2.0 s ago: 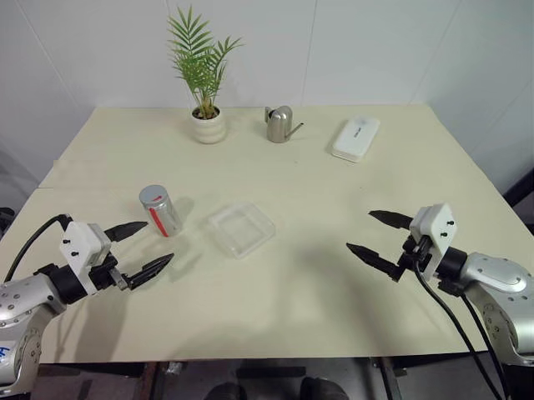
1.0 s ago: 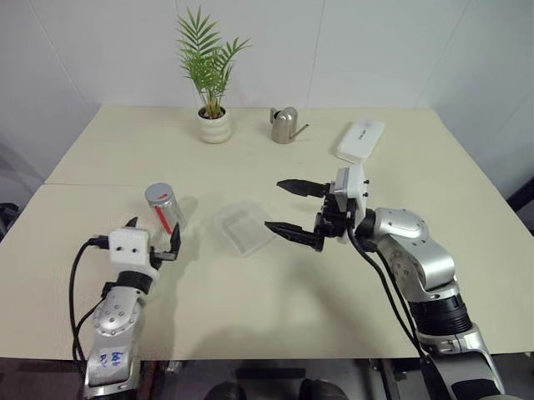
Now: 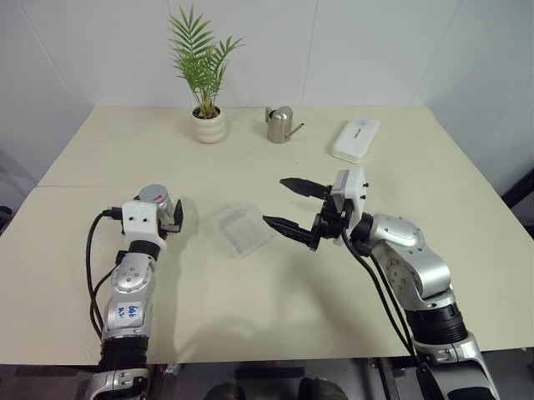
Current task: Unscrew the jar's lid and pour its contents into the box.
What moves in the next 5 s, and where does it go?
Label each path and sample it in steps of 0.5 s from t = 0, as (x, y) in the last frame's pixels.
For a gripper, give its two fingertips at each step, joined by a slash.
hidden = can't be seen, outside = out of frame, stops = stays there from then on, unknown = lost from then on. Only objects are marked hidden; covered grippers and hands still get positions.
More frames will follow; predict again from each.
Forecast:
silver jar with red stripe: (164, 213) (162, 212) (198, 183) (217, 192) (228, 197) (235, 202) (244, 208) (233, 203) stops
gray lid with red arrow: (155, 196) (155, 196) (193, 161) (213, 168) (224, 173) (232, 177) (241, 181) (229, 177) stops
left gripper: (140, 195)/(179, 198) (144, 198)/(172, 201) (192, 169)/(218, 180) (212, 176)/(234, 191) (224, 181)/(245, 198) (234, 185)/(256, 204) (246, 189)/(264, 214) (230, 185)/(251, 207) (227, 185)/(249, 204) (227, 186)/(249, 204) (228, 189)/(250, 208)
right gripper: (279, 181)/(262, 217) (279, 177)/(261, 212) (249, 145)/(229, 180) (236, 147)/(215, 178) (219, 154)/(204, 175) (222, 158)/(215, 185) (225, 162)/(229, 194) (218, 153)/(210, 192) stops

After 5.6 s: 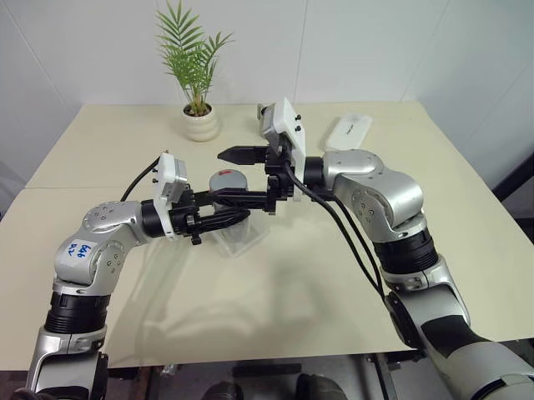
silver jar with red stripe: (231, 209) (231, 209) (231, 209) (230, 209) (229, 209) (216, 213) (208, 204) (197, 184) (198, 159) (223, 174) (230, 171)
gray lid with red arrow: (228, 183) (228, 183) (226, 173) (224, 159) (222, 146) (317, 189) (343, 231) (346, 232) (356, 238) stops
left gripper: (229, 193)/(250, 212) (229, 193)/(250, 212) (228, 194)/(250, 212) (228, 194)/(249, 213) (227, 195)/(249, 213) (214, 199)/(235, 215) (207, 191)/(228, 206) (196, 172)/(216, 187) (202, 148)/(218, 165) (223, 172)/(242, 171) (231, 174)/(249, 173)
right gripper: (217, 157)/(206, 196) (230, 156)/(221, 194) (224, 152)/(217, 185) (218, 144)/(212, 170) (213, 135)/(207, 155) (316, 176)/(301, 193) (347, 208)/(328, 222) (325, 191)/(310, 219) (301, 191)/(288, 223) (300, 190)/(285, 221) (300, 193)/(284, 220)

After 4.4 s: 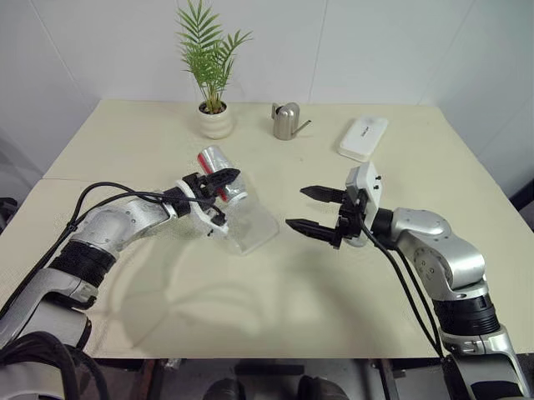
silver jar with red stripe: (222, 174) (229, 171) (208, 170) (188, 184) (194, 190) (192, 172) (191, 155) (137, 180) (105, 207) (90, 216) (83, 222)
gray lid with red arrow: (357, 238) (354, 236) (349, 234) (345, 233) stops
left gripper: (222, 172)/(240, 171) (230, 174)/(248, 172) (204, 163)/(225, 166) (181, 170)/(204, 182) (187, 177)/(208, 186) (186, 165)/(206, 164) (184, 152)/(204, 143) (124, 172)/(150, 171) (91, 196)/(119, 197) (63, 217)/(104, 218) (41, 226)/(87, 238)
right gripper: (300, 190)/(285, 221) (300, 192)/(284, 220) (299, 194)/(283, 221) (299, 194)/(285, 224) (300, 195)/(285, 226) (298, 195)/(283, 226) (296, 195)/(281, 225) (299, 196)/(284, 228) (300, 197)/(285, 228) (298, 195)/(285, 228) (298, 198)/(289, 234)

